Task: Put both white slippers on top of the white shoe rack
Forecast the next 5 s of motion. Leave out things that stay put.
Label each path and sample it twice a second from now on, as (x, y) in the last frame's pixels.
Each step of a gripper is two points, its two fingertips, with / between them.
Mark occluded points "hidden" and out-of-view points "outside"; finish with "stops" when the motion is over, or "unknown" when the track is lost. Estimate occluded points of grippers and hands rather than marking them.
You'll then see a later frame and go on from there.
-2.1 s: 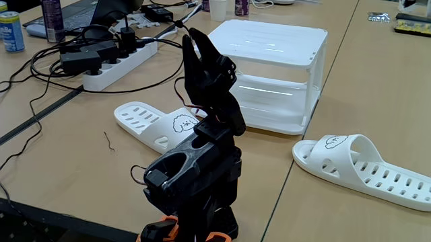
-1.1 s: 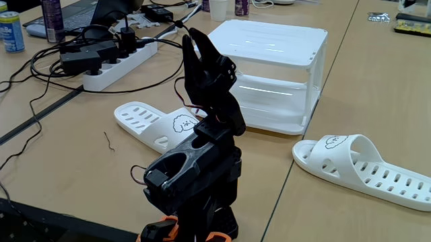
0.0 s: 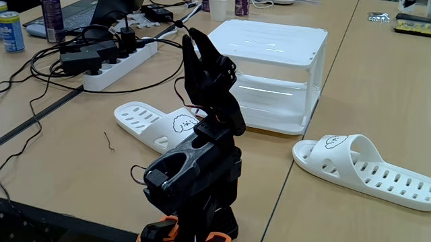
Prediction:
gripper: (189, 32)/(191, 30) (189, 32)/(191, 30) outside outside outside/(326, 4) (320, 85)/(314, 94) (285, 106)/(282, 115) (238, 105)/(234, 117) (221, 117)/(217, 131) (187, 118)/(185, 132) (174, 104)/(172, 118)

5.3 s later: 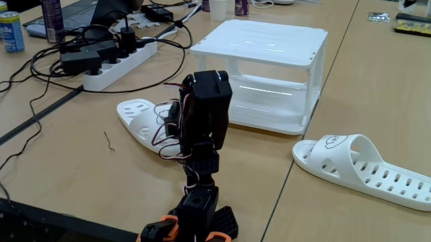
white slipper with dog print: (159, 130) (158, 130) (159, 130) (159, 124) (126, 103) (100, 32) (163, 7) (232, 15) (224, 16) (226, 18) (238, 18)
gripper: (175, 111)/(173, 126) (176, 121)/(174, 136) (175, 115)/(173, 130) (175, 115)/(175, 117) (149, 91)/(149, 93) (133, 33)/(132, 35) outside (240, 0)/(240, 2) outside (227, 7)/(227, 9) (248, 9)/(247, 11)

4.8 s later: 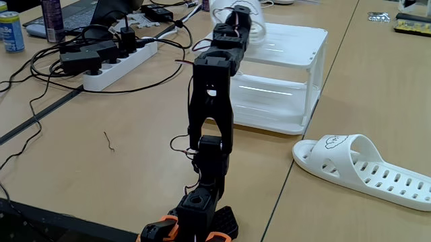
white slipper with dog print: (238, 19) (243, 18) (249, 19) (246, 20) (243, 24) (241, 28) (240, 31) (240, 33) (240, 30) (233, 28) (225, 27)
gripper: (246, 9)/(246, 11) (249, 9)/(249, 11) (255, 10)/(255, 11) (249, 9)/(247, 17) (249, 9)/(247, 17) (249, 9)/(246, 21) (249, 15)/(246, 27) (251, 15)/(247, 27) (251, 9)/(248, 21) (245, 8)/(242, 20) (229, 2)/(226, 14)

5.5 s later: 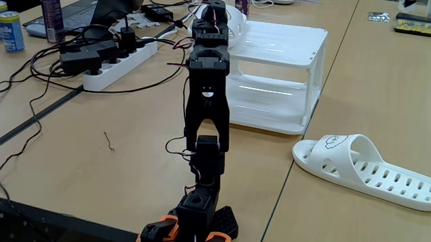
gripper: (217, 3)/(214, 15) (218, 15)/(215, 27) (218, 12)/(215, 24) outside/(237, 9) (309, 42)/(305, 55) (338, 76)/(332, 88) (304, 93)/(298, 105) (306, 109)/(300, 121) (321, 120)/(315, 131) (331, 122)/(324, 133) (320, 123)/(314, 134)

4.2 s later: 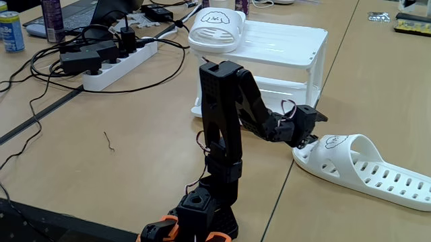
white slipper with dog print: (364, 171) (364, 171) (367, 173) (370, 174) (378, 177) (389, 180) (383, 177) (383, 177) (385, 177) (387, 177) (390, 176)
gripper: (330, 122)/(324, 133) (323, 119)/(316, 130) (321, 122)/(315, 133) (338, 131)/(332, 142) (352, 147)/(345, 158) (367, 155)/(360, 166) (349, 142)/(342, 152) (352, 146)/(345, 156) (363, 150)/(356, 161) (364, 151)/(357, 162) (363, 151)/(362, 153)

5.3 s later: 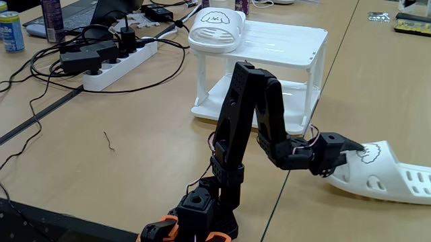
white slipper with dog print: (394, 175) (403, 124) (382, 91) (353, 62) (324, 33) (304, 28) (286, 28) (283, 32) (286, 35) (288, 38) (293, 39)
gripper: (365, 151)/(364, 153) (386, 108)/(386, 109) (365, 55)/(365, 56) (354, 28)/(353, 30) (306, 13)/(306, 15) (269, 2)/(269, 3) (261, 5)/(260, 7) (274, 16)/(273, 19) (276, 17)/(275, 22) (284, 21)/(283, 27) (293, 23)/(289, 32)

